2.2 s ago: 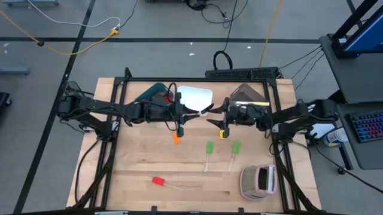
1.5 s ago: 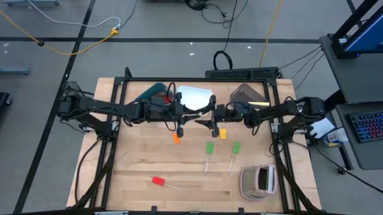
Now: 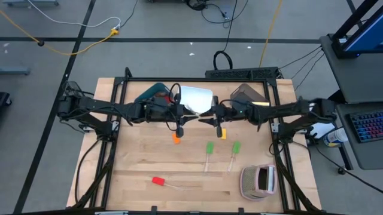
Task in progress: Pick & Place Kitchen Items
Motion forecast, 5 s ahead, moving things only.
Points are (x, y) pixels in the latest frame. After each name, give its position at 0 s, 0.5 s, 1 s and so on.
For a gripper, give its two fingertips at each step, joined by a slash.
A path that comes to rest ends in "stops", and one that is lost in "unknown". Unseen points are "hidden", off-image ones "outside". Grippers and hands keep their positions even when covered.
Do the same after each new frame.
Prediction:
knife with cream handle: (203, 113) (210, 100) (223, 96) (238, 94) (252, 103) stops
robot's right gripper: (199, 118)/(199, 116) (214, 107)/(214, 104) (232, 105)/(233, 103) (248, 105)/(250, 103) (264, 114)/(266, 113) (263, 115)/(265, 113) (262, 113)/(264, 111) (262, 111)/(264, 109) stops

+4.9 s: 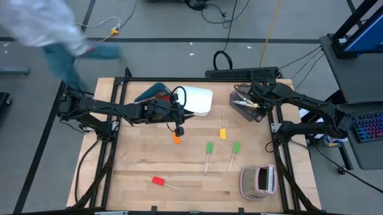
robot's left gripper: (194, 113)/(194, 114) (193, 114)/(193, 116) (185, 120)/(186, 121) (178, 138)/(178, 140) (169, 156)/(169, 163) (160, 174)/(158, 181) (156, 175)/(155, 181) (154, 178)/(154, 180) (157, 176)/(157, 177) (157, 179)/(156, 183) (156, 180)/(155, 187)
robot's right gripper: (261, 112)/(264, 108) (261, 111)/(264, 107) (255, 108)/(258, 104) (240, 99)/(243, 95) (223, 113)/(225, 107) (220, 118)/(220, 113) (220, 120)/(220, 115) stops

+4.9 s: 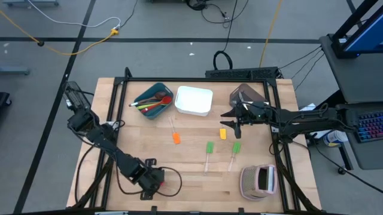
red spatula with clear handle: (168, 185) (169, 183) (169, 182) (171, 171) (182, 138) (189, 113) (193, 96) (192, 98) (192, 101) stops
robot's left gripper: (157, 179)/(156, 186) (158, 176)/(157, 185) (157, 175)/(155, 182) (159, 174)/(159, 174) (173, 140)/(173, 141) (181, 101)/(181, 102) (184, 97)/(184, 98) (184, 97)/(184, 100) (187, 96)/(187, 102) (188, 111)/(187, 118) (179, 131)/(174, 139)

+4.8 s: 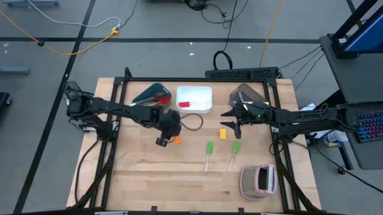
orange spatula with clear handle: (174, 131) hidden hidden (174, 131) hidden (176, 130) (179, 126) (182, 123) (183, 124) (182, 121) (182, 120)
robot's left gripper: (178, 128)/(175, 135) (179, 133)/(172, 141) (177, 135)/(172, 141) (182, 131)/(177, 137) (181, 132)/(176, 138) (179, 134)/(177, 137) (188, 124)/(188, 126) (188, 122)/(188, 126) (189, 123)/(187, 130) (187, 122)/(187, 125) (187, 122)/(187, 123)

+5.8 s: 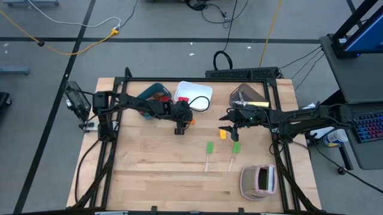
orange spatula with clear handle: (183, 119) (183, 118) (186, 113) (189, 107) (190, 103) (191, 103) (191, 106) stops
robot's left gripper: (187, 117)/(186, 123) (187, 120)/(187, 121) (190, 118)/(190, 119) (199, 102)/(199, 103) (199, 98)/(199, 99) (197, 99)/(197, 100) (198, 96)/(199, 101) (194, 92)/(195, 97) (192, 102)/(192, 108) (190, 105)/(190, 110) (189, 107)/(189, 112)
robot's right gripper: (218, 127)/(219, 120) (218, 130)/(219, 123) (218, 130)/(219, 123) (219, 128)/(219, 121) (219, 128)/(219, 120) (219, 127)/(219, 120) (215, 124)/(215, 117) (211, 150)/(208, 142) (211, 153)/(209, 146) (210, 153)/(206, 147) (211, 154)/(208, 150)

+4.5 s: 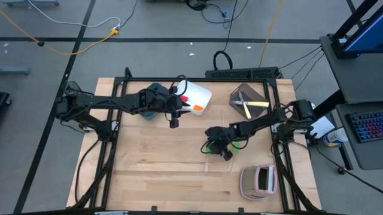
green spatula with clear handle: (208, 156) (208, 155) (208, 154) (205, 144) (198, 123) (195, 107) (198, 102) (199, 97) stops
robot's left gripper: (190, 105)/(190, 110) (189, 107)/(189, 112) (188, 107)/(188, 112) (188, 108)/(188, 112) (188, 108)/(188, 113) (185, 93)/(187, 98) (182, 92)/(184, 97) (181, 95)/(183, 100) stops
robot's right gripper: (210, 153)/(206, 147) (211, 154)/(208, 150) (205, 155)/(204, 153) (201, 145)/(201, 144) (198, 117)/(198, 116) (193, 100)/(193, 100) (201, 93)/(201, 93) (199, 95)/(200, 91) (195, 97)/(196, 91) (208, 113)/(210, 107) (218, 126)/(221, 122)

